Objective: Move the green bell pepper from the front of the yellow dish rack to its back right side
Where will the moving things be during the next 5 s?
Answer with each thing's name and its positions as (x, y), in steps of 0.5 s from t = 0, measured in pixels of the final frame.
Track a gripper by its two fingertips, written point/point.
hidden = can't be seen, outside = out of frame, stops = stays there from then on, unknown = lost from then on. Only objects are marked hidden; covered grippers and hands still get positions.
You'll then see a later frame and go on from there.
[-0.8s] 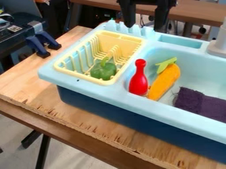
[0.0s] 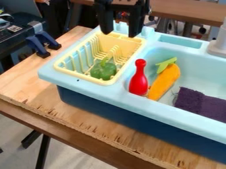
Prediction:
green bell pepper: (104, 73) (104, 73) (104, 73) (103, 73) (103, 73) (105, 67) (114, 38) (121, 37) (123, 44) (124, 47) (124, 47)
black robot gripper: (107, 33)/(133, 37) (97, 57)/(122, 62) (91, 61)/(114, 67) (92, 64)/(110, 68) (97, 67)/(106, 68) (99, 60)/(104, 61) (108, 26)/(113, 26) (115, 25)/(120, 26) (119, 32)/(124, 32) (117, 32)/(127, 33) (112, 29)/(129, 31)

